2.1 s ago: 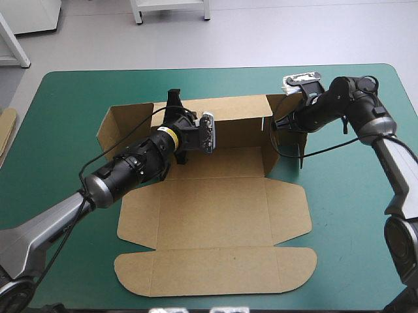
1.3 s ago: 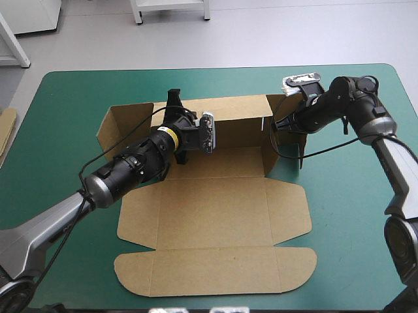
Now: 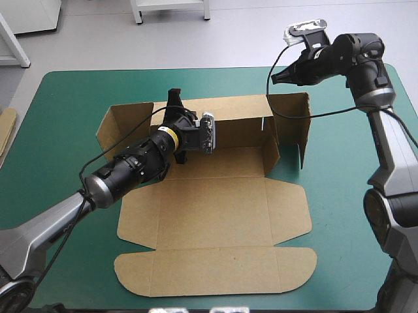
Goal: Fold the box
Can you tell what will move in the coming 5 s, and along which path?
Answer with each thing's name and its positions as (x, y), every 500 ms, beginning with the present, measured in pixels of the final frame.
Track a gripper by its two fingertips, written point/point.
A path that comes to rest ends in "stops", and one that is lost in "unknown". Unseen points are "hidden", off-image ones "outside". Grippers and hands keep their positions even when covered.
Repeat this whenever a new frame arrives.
right gripper: (288, 77)/(294, 82) (286, 85)/(291, 88) (285, 88)/(290, 91) (286, 84)/(291, 87) (286, 86)/(292, 89) (285, 95)/(290, 98) (282, 105)/(287, 108) (278, 118)/(282, 122) (273, 134)/(275, 140) (267, 143)/(271, 148) (260, 144)/(264, 149)

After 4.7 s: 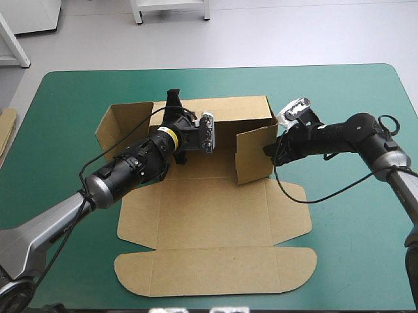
brown cardboard box: (208, 195) (208, 194) (207, 194) (208, 193) (211, 195) (218, 201) (222, 206) (224, 207) (226, 208) (237, 208) (252, 205)
left gripper: (189, 117)/(190, 125) (189, 117)/(189, 125) (188, 117)/(189, 125) (190, 114)/(190, 126) (192, 112)/(195, 131) (200, 110)/(205, 141) (205, 116)/(215, 153) (191, 93)/(212, 119) (113, 74)/(134, 91) (44, 92)/(55, 105) (47, 119)/(54, 130)
right gripper: (263, 148)/(267, 153) (257, 142)/(260, 147) (248, 142)/(252, 147) (254, 135)/(259, 141) (259, 128)/(265, 135) (260, 124)/(268, 131) (258, 126)/(267, 131) (257, 126)/(267, 132) (259, 126)/(268, 131) (271, 123)/(278, 126) (285, 120)/(291, 121)

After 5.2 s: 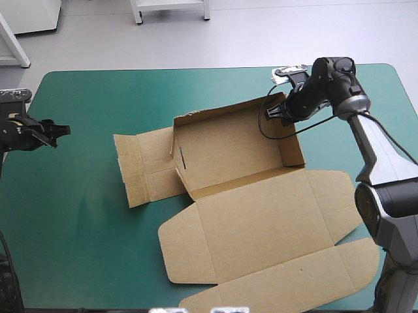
brown cardboard box: (252, 205) (250, 201) (245, 197) (245, 197) (245, 197) (250, 180) (248, 156) (231, 143) (238, 142) (246, 145) (248, 149)
left gripper: (48, 121)/(55, 132) (51, 121)/(57, 133) (51, 122)/(57, 134) (53, 122)/(58, 134) (53, 122)/(58, 134) (55, 122)/(60, 135) (69, 119)/(74, 132) (93, 113)/(96, 124) (144, 100)/(146, 108) (169, 96)/(171, 104) (178, 98)/(180, 105)
right gripper: (283, 122)/(289, 121) (278, 116)/(285, 115) (282, 97)/(292, 97) (273, 123)/(292, 116) (273, 130)/(287, 126) (286, 113)/(293, 112) (294, 90)/(300, 91) (290, 76)/(296, 79) (288, 74)/(293, 78) (287, 78)/(293, 81) (287, 81)/(293, 83)

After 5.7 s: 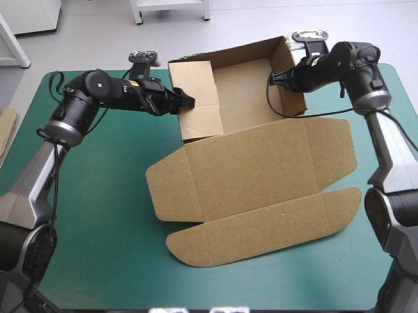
brown cardboard box: (252, 154) (251, 164) (247, 165) (243, 166) (241, 170) (240, 175) (234, 182) (232, 184) (231, 183) (230, 177) (229, 170)
left gripper: (189, 100)/(191, 106) (194, 115)/(183, 118) (190, 115)/(178, 117) (186, 114)/(174, 116) (185, 116)/(175, 118) (185, 118)/(177, 119) (181, 125)/(174, 125) (185, 128)/(170, 128) (191, 123)/(166, 122) (185, 111)/(157, 109) (152, 116)/(132, 122)
right gripper: (287, 85)/(293, 86) (284, 96)/(291, 96) (281, 97)/(287, 98) (277, 98)/(283, 99) (277, 106)/(283, 106) (276, 113)/(283, 113) (275, 122)/(281, 122) (272, 126)/(285, 125) (269, 124)/(290, 121) (271, 110)/(299, 106) (284, 93)/(310, 90)

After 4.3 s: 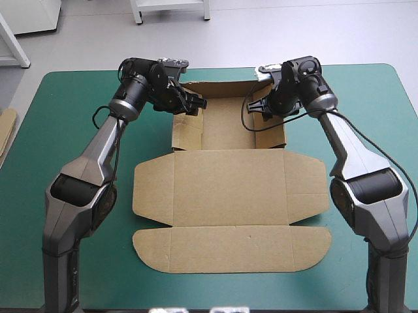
brown cardboard box: (231, 181) (229, 170) (229, 170) (229, 170) (229, 170) (260, 171) (319, 174) (356, 177) (364, 180) (362, 181) (359, 181)
left gripper: (195, 113)/(164, 110) (169, 108)/(146, 106) (125, 127)/(112, 147) (106, 162)/(84, 170) (88, 198)/(56, 191) (83, 208)/(48, 197) (82, 208)/(47, 197) (81, 208)/(45, 197) (78, 207)/(42, 196) (75, 205)/(39, 195) (72, 203)/(35, 193)
right gripper: (265, 119)/(295, 113) (280, 98)/(306, 94) (291, 86)/(315, 84) (282, 98)/(305, 95) (271, 111)/(294, 108) (305, 115)/(316, 114) (366, 117)/(374, 116) (409, 126)/(411, 127) (417, 133)/(417, 136) (417, 131)/(417, 135) (415, 128)/(416, 133)

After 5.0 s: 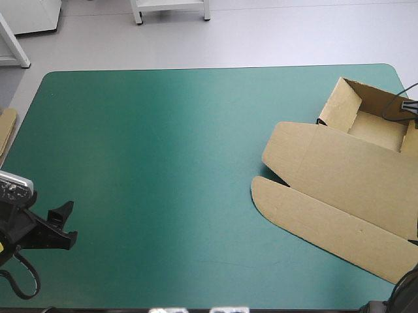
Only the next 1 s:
left gripper: (72, 202)/(36, 192) (68, 208)/(31, 200) (63, 214)/(25, 207)
right gripper: (417, 125)/(417, 130) (383, 158)/(393, 157) (348, 190)/(368, 183)

